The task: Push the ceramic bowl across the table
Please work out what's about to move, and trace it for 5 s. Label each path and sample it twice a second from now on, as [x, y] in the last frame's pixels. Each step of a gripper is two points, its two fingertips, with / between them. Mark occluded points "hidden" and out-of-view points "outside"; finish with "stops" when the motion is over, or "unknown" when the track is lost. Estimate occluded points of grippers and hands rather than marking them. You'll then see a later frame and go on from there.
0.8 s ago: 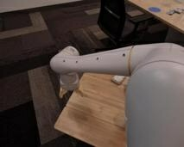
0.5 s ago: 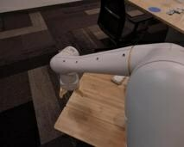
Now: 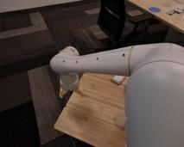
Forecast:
robot's right gripper: [64, 96]/[82, 94] [64, 96]/[82, 94] [64, 96]/[82, 94] [64, 96]/[82, 94] [64, 96]/[82, 94] [64, 96]/[82, 94] [64, 96]/[82, 94] [71, 94]/[88, 93] [99, 88]/[116, 88] [99, 88]/[116, 89] [111, 92]/[128, 96]

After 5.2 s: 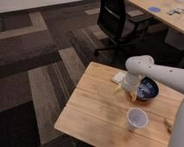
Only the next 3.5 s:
dark blue ceramic bowl: [143, 88] [144, 87] [144, 86] [145, 84] [145, 83] [145, 83] [145, 82] [147, 78]
robot's right gripper: [115, 93]/[132, 97] [124, 95]/[141, 100] [129, 97]/[145, 103] [134, 90]/[150, 94] [133, 72]/[150, 75] [132, 86]/[149, 91] [134, 94]/[151, 101] [136, 85]/[151, 91]

